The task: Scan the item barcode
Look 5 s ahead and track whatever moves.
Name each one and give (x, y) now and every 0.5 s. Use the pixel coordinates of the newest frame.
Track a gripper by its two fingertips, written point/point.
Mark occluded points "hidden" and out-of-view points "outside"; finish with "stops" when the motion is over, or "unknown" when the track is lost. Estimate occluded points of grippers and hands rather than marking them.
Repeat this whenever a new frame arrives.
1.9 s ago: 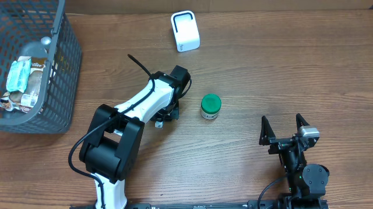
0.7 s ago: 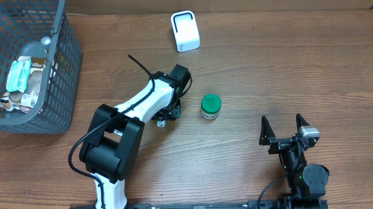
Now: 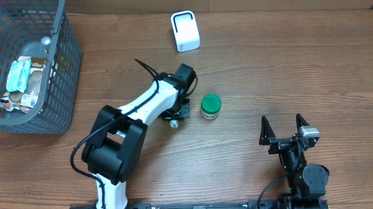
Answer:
small teal box: (174, 115) (186, 116) (188, 117) stops
robot's left gripper: (173, 118)/(177, 118) (185, 117)/(190, 117) (186, 118)/(192, 119) (180, 119)/(197, 120) (175, 108)/(192, 107) (165, 68)/(182, 67) outside outside/(23, 4) (23, 43)/(46, 34) (43, 53)/(61, 47) (48, 55)/(57, 52)

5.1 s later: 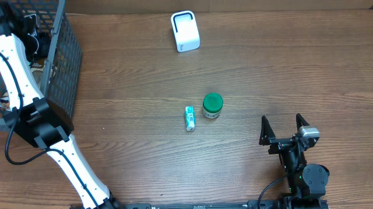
yellow bottle with silver cap: hidden hidden (31, 8) (79, 19) (139, 47) (173, 60) (188, 64) (204, 69) (213, 73) (223, 77) (231, 82)
robot's left gripper: (48, 55)/(57, 52) (33, 44)/(42, 41) outside (66, 25)/(78, 21) (137, 43)/(148, 41) (174, 59)/(183, 59) (191, 62)/(200, 62) (202, 61)/(210, 62) (210, 63)/(218, 64) (221, 67)/(229, 68) (229, 74)/(237, 76)

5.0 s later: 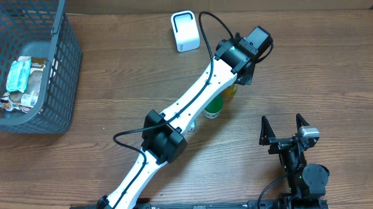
robot's left gripper: (229, 74)/(237, 76) (228, 76)/(237, 78) (221, 77)/(242, 81) (212, 43)/(239, 46) (108, 20)/(144, 15) (9, 39)/(44, 21) outside outside (2, 74)/(33, 67) (21, 81)/(51, 80) (20, 83)/(50, 82)

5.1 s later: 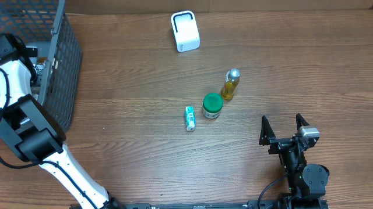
teal soft packet: hidden hidden hidden hidden (111, 52) (128, 87) hidden hidden (133, 108) stops
brown and beige snack bag: (26, 85) (21, 64) (17, 44) (42, 41) (110, 66) (141, 93) (152, 107) (158, 110) (163, 110) stops
robot's left gripper: (20, 83)/(47, 82) (27, 83)/(29, 82) (10, 45)/(10, 45) (31, 31)/(31, 31) (112, 64)/(112, 64) (138, 92)/(138, 92) (147, 106)/(148, 106) (148, 107)/(152, 107) (144, 93)/(169, 90) (104, 87)/(133, 80) (91, 88)/(121, 81)

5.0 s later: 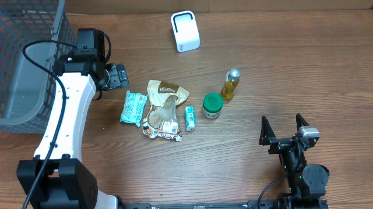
robot's right gripper: (265, 118)/(295, 115) (265, 118)/(295, 115) (265, 118)/(295, 115) (265, 118)/(295, 115) (265, 118)/(295, 115) (265, 118)/(295, 115) (265, 118)/(295, 115) (265, 118)/(295, 115) (259, 120)/(288, 114) (265, 118)/(296, 111) (279, 115)/(314, 106)

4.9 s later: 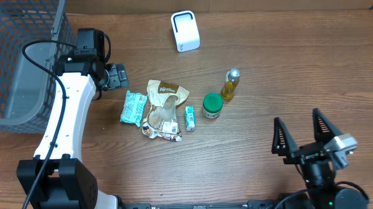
robot's right gripper: (277, 118)/(312, 109) (280, 95)/(315, 92) (261, 86)/(291, 91) (247, 84)/(272, 92) (240, 84)/(262, 93) (240, 86)/(262, 95) (216, 92)/(238, 93) (175, 103)/(196, 94) (174, 107)/(189, 104) (173, 114)/(188, 112) (169, 109)/(184, 107)

